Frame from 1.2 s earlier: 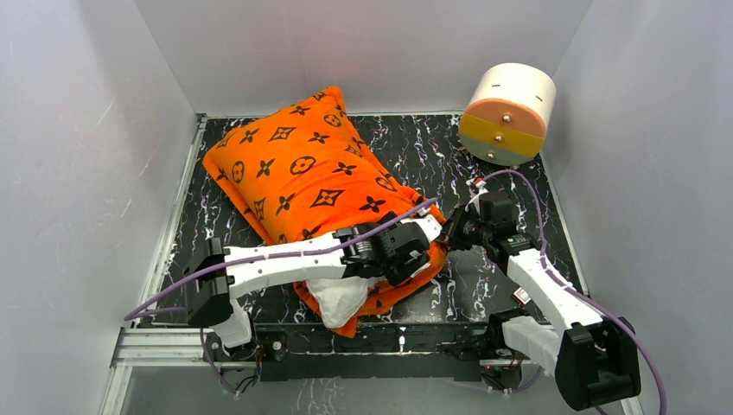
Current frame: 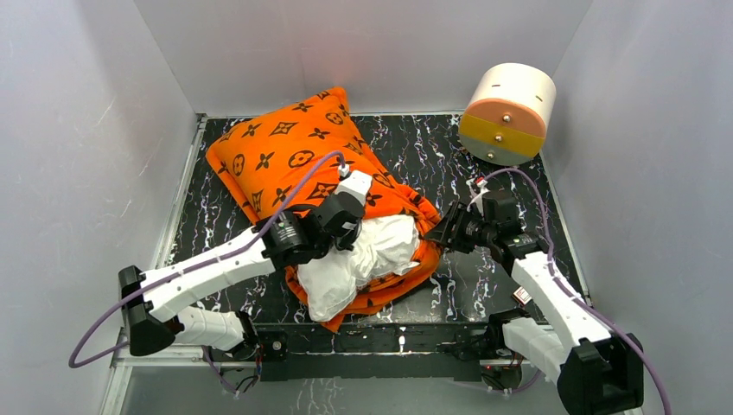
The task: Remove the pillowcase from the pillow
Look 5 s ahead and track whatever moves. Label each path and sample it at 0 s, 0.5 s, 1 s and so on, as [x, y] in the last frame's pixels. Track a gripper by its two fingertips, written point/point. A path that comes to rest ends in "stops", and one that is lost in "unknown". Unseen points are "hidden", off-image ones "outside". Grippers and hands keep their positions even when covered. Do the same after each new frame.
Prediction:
orange patterned pillowcase: [318, 195] [317, 193] [315, 191] [314, 189] [315, 185] [316, 180] [318, 175] [320, 172] [322, 170] [319, 173] [314, 182]
white pillow: [320, 203] [315, 200] [311, 197] [307, 194] [311, 187] [316, 180] [320, 174] [321, 173] [322, 172] [320, 175] [316, 182]
robot's left gripper: [346, 225]/[353, 228] [347, 220]/[383, 233] [317, 243]/[355, 246] [269, 284]/[302, 273] [343, 265]/[350, 264] [357, 227]/[359, 227] [367, 224]/[370, 224] [355, 214]/[357, 214] [331, 216]/[334, 216] [326, 215]/[329, 215] [321, 220]/[324, 221]
robot's right gripper: [425, 234]/[437, 240] [408, 237]/[427, 239] [382, 252]/[382, 252] [375, 226]/[375, 226] [378, 225]/[379, 225] [415, 224]/[436, 230] [394, 240]/[408, 249] [409, 238]/[411, 241] [413, 226]/[414, 227] [427, 205]/[443, 212] [425, 198]/[445, 203]

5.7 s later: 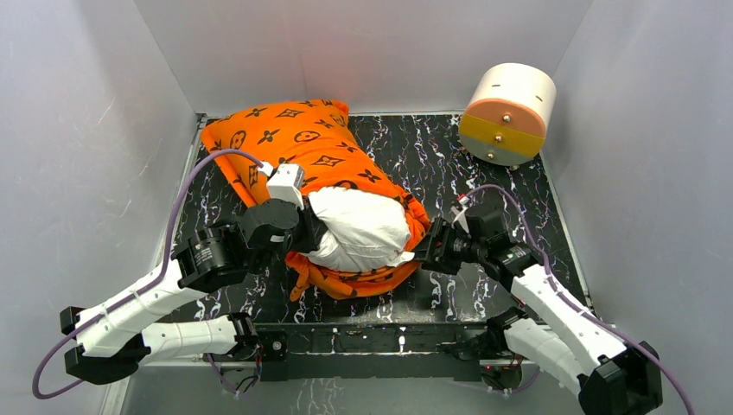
orange patterned pillowcase: [312, 187] [310, 186] [307, 184] [297, 190] [293, 190] [295, 188] [295, 186] [298, 187] [297, 189] [295, 191] [291, 191]
white pillow: [313, 187] [311, 186] [308, 184] [299, 192] [297, 197] [298, 197] [297, 196] [298, 198] [298, 202] stops
robot's left gripper: [323, 223]/[326, 223] [325, 226]/[327, 226] [303, 232]/[306, 232] [331, 217]/[365, 231] [374, 189]/[407, 219] [395, 228]/[407, 265] [377, 229]/[378, 232] [372, 228]/[374, 231] [350, 231]/[354, 234] [341, 234]/[345, 237] [347, 238]/[352, 240]
robot's right gripper: [406, 256]/[421, 264] [409, 250]/[412, 252] [415, 228]/[415, 228] [420, 228]/[420, 228] [421, 229]/[421, 229] [422, 232]/[422, 233] [426, 228]/[426, 228] [429, 230]/[429, 230] [431, 229]/[431, 230] [426, 224]/[426, 225] [433, 215]/[450, 229]

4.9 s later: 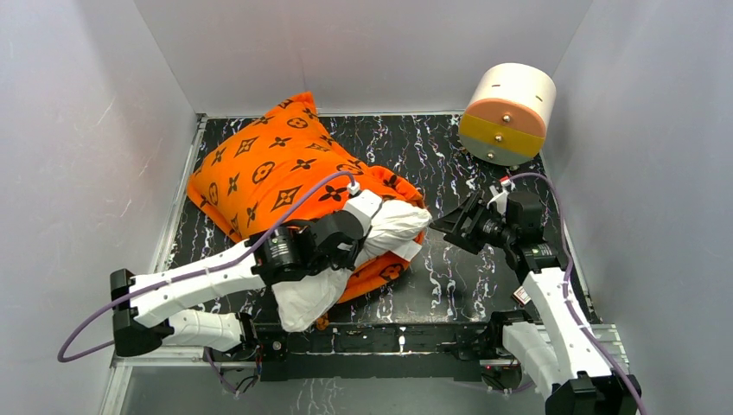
white pillow: [298, 205] [299, 207] [300, 211] [304, 214] [308, 216] [307, 215] [313, 205] [317, 198] stops
robot's left gripper: [358, 243]/[362, 245] [368, 253]/[372, 257] [370, 268]/[373, 272] [372, 255]/[376, 259] [373, 197]/[409, 221] [323, 198]/[361, 215] [290, 207]/[331, 218] [296, 211]/[337, 220] [304, 214]/[345, 222] [317, 227]/[355, 236] [361, 237]/[388, 242]
robot's right gripper: [431, 223]/[444, 235] [399, 203]/[406, 208] [393, 175]/[398, 178] [435, 187]/[464, 196] [415, 237]/[430, 255] [386, 268]/[405, 285] [422, 215]/[432, 220] [429, 215]/[454, 229] [388, 249]/[400, 263] [425, 236]/[425, 236] [422, 240]/[422, 240]

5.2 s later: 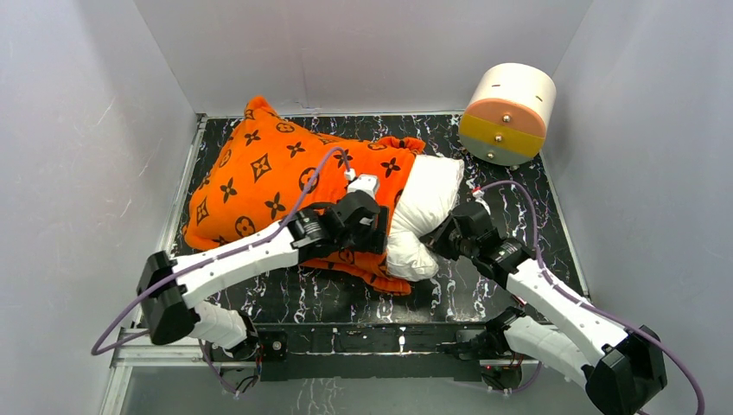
white pillow: [321, 199] [320, 197] [319, 198] [318, 199] [319, 199] [320, 198] [320, 198] [323, 199] [329, 200] [335, 205] [330, 208]
robot's left gripper: [362, 237]/[386, 242] [342, 241]/[344, 241] [329, 245]/[331, 245] [325, 246]/[328, 246] [325, 251]/[350, 252] [319, 276]/[348, 274] [354, 276]/[372, 272] [352, 269]/[354, 268] [307, 267]/[308, 267] [323, 258]/[343, 256] [324, 223]/[358, 226]
robot's right gripper: [423, 240]/[423, 240] [431, 240]/[431, 240] [424, 241]/[431, 245] [405, 251]/[425, 261] [407, 256]/[407, 256] [409, 252]/[409, 252] [409, 250]/[409, 250] [417, 238]/[417, 238] [448, 227]/[448, 227] [439, 244]/[462, 263] [449, 179]/[479, 196]

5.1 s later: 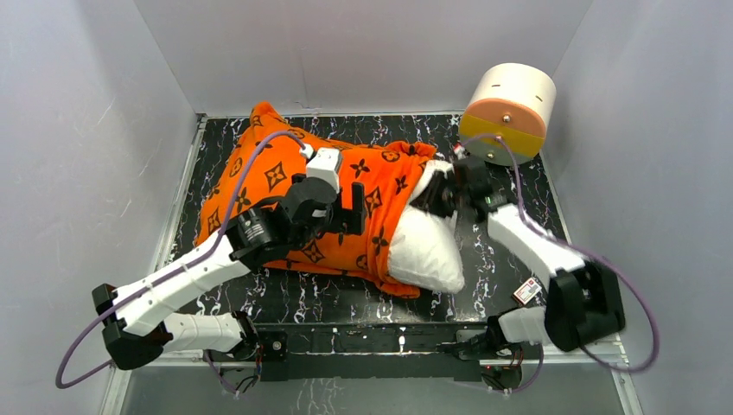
orange patterned pillowcase: [310, 203] [314, 204] [310, 206] [300, 223] [288, 247] [285, 247] [280, 248] [292, 242] [299, 239] stops
white pillow: [329, 209] [330, 215] [330, 216] [329, 228] [326, 245] [324, 241] [320, 240] [332, 239] [339, 238] stops
robot's left gripper: [327, 203]/[365, 210] [392, 151]/[427, 167] [413, 178]/[436, 194] [391, 169]/[393, 170] [337, 174]/[339, 174] [332, 168]/[334, 169] [331, 172]/[334, 172] [299, 176]/[301, 176] [280, 166]/[298, 161] [324, 204]/[352, 210] [344, 261]/[371, 271]
robot's right gripper: [411, 207]/[417, 209] [413, 243]/[413, 244] [415, 243]/[415, 243] [420, 238]/[420, 239] [418, 234]/[418, 234] [430, 182]/[457, 195] [400, 169]/[414, 181] [444, 175]/[444, 175] [456, 159]/[475, 175] [449, 238]/[472, 254] [446, 246]/[446, 246]

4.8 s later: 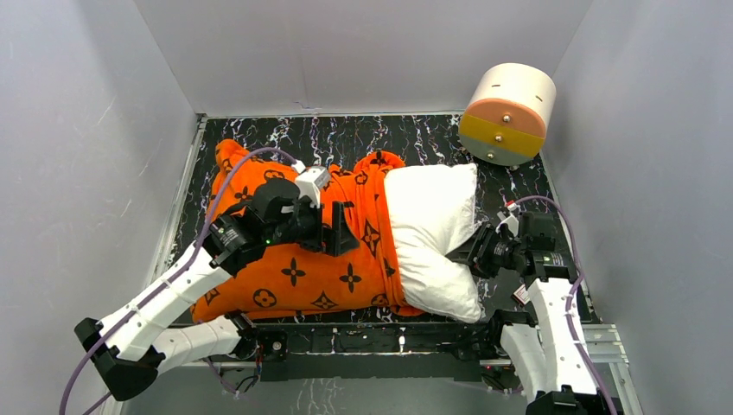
orange patterned pillowcase: [304, 238] [304, 234] [293, 223] [285, 216] [276, 213] stops
white pillow: [342, 240] [340, 230] [331, 222] [325, 216] [318, 217] [316, 219] [319, 216] stops
robot's left gripper: [332, 236]/[359, 243] [349, 281]/[377, 291] [368, 277]/[395, 278] [348, 273]/[349, 273] [330, 276]/[332, 276] [336, 276]/[337, 276] [326, 269]/[327, 269] [314, 271]/[330, 270] [345, 293]/[374, 298] [349, 275]/[375, 273] [314, 282]/[316, 281]
robot's right gripper: [446, 256]/[453, 263] [447, 234]/[447, 234] [429, 236]/[429, 236] [434, 228]/[434, 228] [431, 232]/[454, 248] [420, 271]/[433, 286] [450, 224]/[450, 224] [438, 230]/[438, 230] [433, 230]/[433, 230] [433, 232]/[433, 232] [448, 227]/[448, 227]

